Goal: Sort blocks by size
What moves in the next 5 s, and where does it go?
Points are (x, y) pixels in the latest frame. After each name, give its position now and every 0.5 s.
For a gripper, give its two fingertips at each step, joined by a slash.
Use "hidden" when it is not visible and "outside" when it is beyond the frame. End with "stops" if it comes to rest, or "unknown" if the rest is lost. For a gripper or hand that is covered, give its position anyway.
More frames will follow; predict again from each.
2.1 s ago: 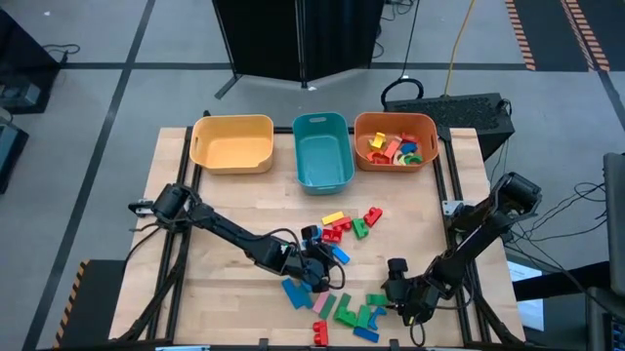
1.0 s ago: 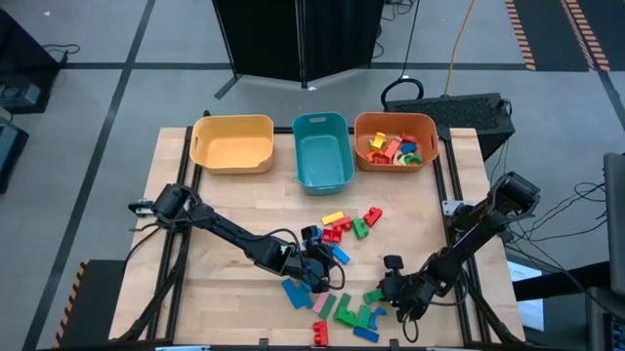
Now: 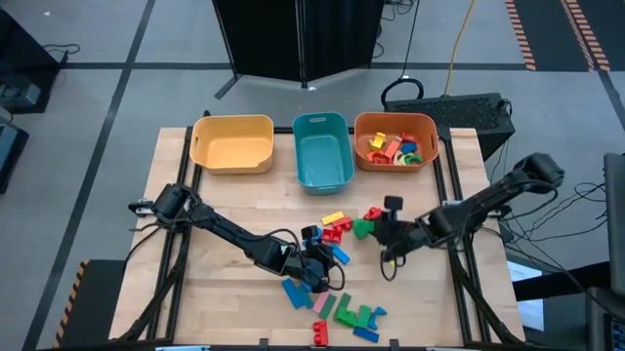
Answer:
green toy brick: (364, 226) (373, 181) (384, 149) (388, 140) (387, 144) (386, 148) stops
robot's left gripper: (334, 248)/(337, 261) (335, 242)/(337, 255) (333, 236)/(334, 249) (335, 217)/(336, 229) (338, 209)/(339, 221) (338, 222)/(339, 234) (337, 239)/(337, 252) (340, 246)/(340, 259) (345, 245)/(345, 258) stops
robot's right gripper: (368, 229)/(369, 221) (372, 185)/(375, 177) (387, 151)/(393, 145) (387, 144)/(393, 140) (385, 146)/(394, 138) (381, 158)/(391, 148) (370, 206)/(375, 192) (368, 243)/(370, 228) (370, 277)/(367, 260) (379, 296)/(373, 279) (382, 313)/(373, 297)

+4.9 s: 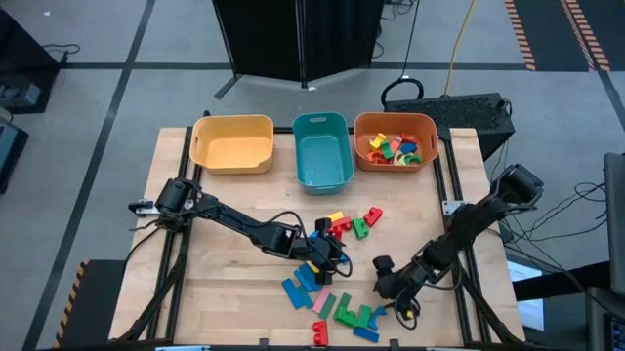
blue arch block: (376, 317) (376, 317) (376, 313) (378, 294) (377, 249) (376, 193) (384, 158) (385, 149) (381, 153) (376, 157) (375, 160)
robot's left gripper: (345, 245)/(346, 259) (345, 245)/(346, 258) (345, 243)/(346, 256) (345, 240)/(346, 253) (346, 236)/(347, 249) stops
robot's right gripper: (382, 308)/(374, 293) (380, 316)/(373, 301) (377, 312)/(374, 307) (377, 293)/(376, 291) (379, 244)/(379, 242) (379, 187)/(379, 185) (389, 151)/(390, 150) (394, 145)/(395, 143) (390, 147)/(395, 143) (385, 142)/(391, 137) (372, 163)/(377, 157)

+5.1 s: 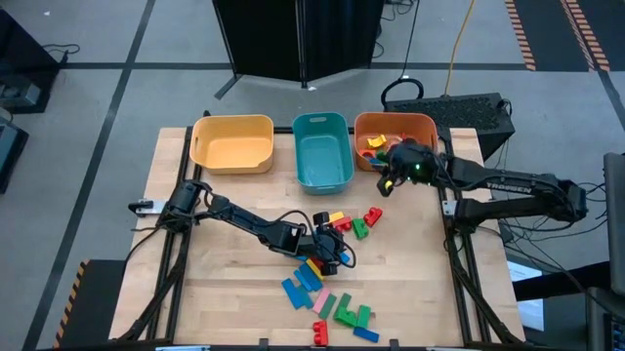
green toy brick: (363, 316) (363, 316) (363, 316) (363, 316) (363, 316) (363, 316) (363, 316) (363, 316) (363, 316) (364, 310) (368, 279)
robot's right gripper: (372, 166)/(377, 159) (370, 181)/(375, 174) (365, 204)/(369, 196) (358, 227)/(361, 218) (370, 268)/(369, 259) (368, 296)/(363, 288) (371, 310)/(363, 303) (370, 317)/(356, 305) (371, 317)/(359, 309) (368, 309)/(362, 304) (375, 280)/(369, 274)

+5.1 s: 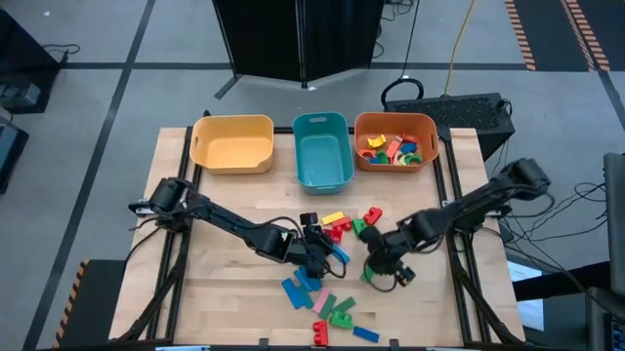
green toy brick: (369, 272) (374, 221) (381, 180) (387, 147) (384, 144) (380, 144) stops
robot's left gripper: (330, 234)/(331, 247) (328, 235)/(330, 248) (323, 232)/(325, 244) (323, 232)/(325, 244) (320, 233)/(322, 246) (311, 232)/(313, 244) (299, 240)/(300, 253) (302, 260)/(301, 273) (307, 260)/(305, 273) (306, 260)/(303, 273) (310, 256)/(307, 269)
robot's right gripper: (375, 271)/(369, 264) (380, 223)/(378, 215) (385, 182)/(386, 174) (389, 148)/(392, 141) (387, 149)/(391, 142) (387, 145)/(395, 137) (385, 163)/(390, 155) (372, 201)/(374, 193) (366, 224)/(367, 215) (355, 241)/(355, 231) (352, 241)/(352, 231)

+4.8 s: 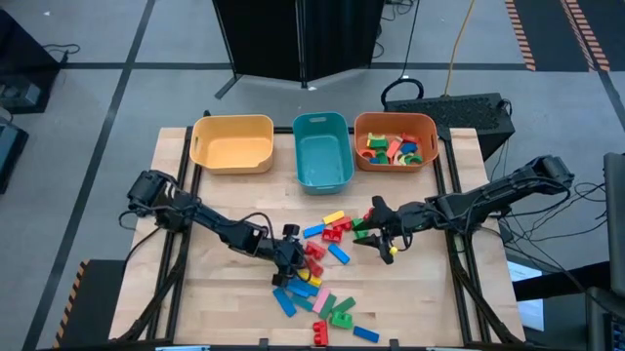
red toy brick: (315, 251) (317, 250) (317, 250) (320, 242) (326, 238) (328, 237) (331, 237) (332, 235) (342, 211) (352, 186) (362, 172)
red toy brick: (313, 267) (314, 267) (314, 264) (318, 252) (320, 246) (321, 245) (324, 244) (324, 244) (322, 244) stops
robot's left gripper: (307, 254)/(304, 267) (311, 258)/(308, 270) (312, 259)/(310, 268) (318, 248)/(317, 255) (321, 240)/(321, 248) (325, 240)/(324, 247) (327, 239)/(327, 247) (328, 239)/(327, 247) (327, 234)/(326, 249) (325, 222)/(325, 239) (326, 222)/(325, 239)
robot's right gripper: (353, 241)/(352, 231) (352, 241)/(352, 231) (351, 238)/(351, 228) (347, 234)/(349, 224) (343, 248)/(345, 233) (334, 259)/(335, 236) (333, 252)/(334, 238) (333, 247)/(334, 239) (340, 233)/(342, 224) (350, 194)/(355, 187) (373, 158)/(379, 153)

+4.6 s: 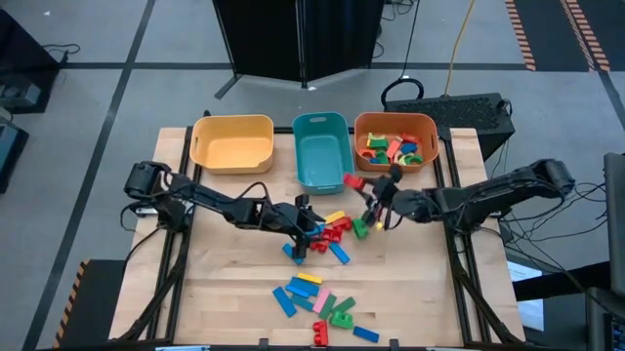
red toy brick: (355, 181) (364, 169) (373, 157) (376, 152) stops
robot's left gripper: (326, 222)/(325, 239) (326, 224)/(324, 240) (327, 215)/(326, 231) (327, 215)/(326, 231) (325, 216)/(324, 232) (321, 203)/(321, 219) (320, 204)/(321, 220) (322, 216)/(322, 233) (321, 204)/(323, 220) (329, 198)/(331, 215) (327, 195)/(330, 212)
robot's right gripper: (354, 187)/(359, 179) (375, 155)/(381, 150) (380, 150)/(386, 146) (379, 153)/(388, 147) (373, 164)/(379, 156) (366, 200)/(369, 190) (361, 227)/(362, 217) (366, 233)/(364, 223) (365, 230)/(361, 219) (366, 240)/(363, 229) (371, 235)/(367, 224)

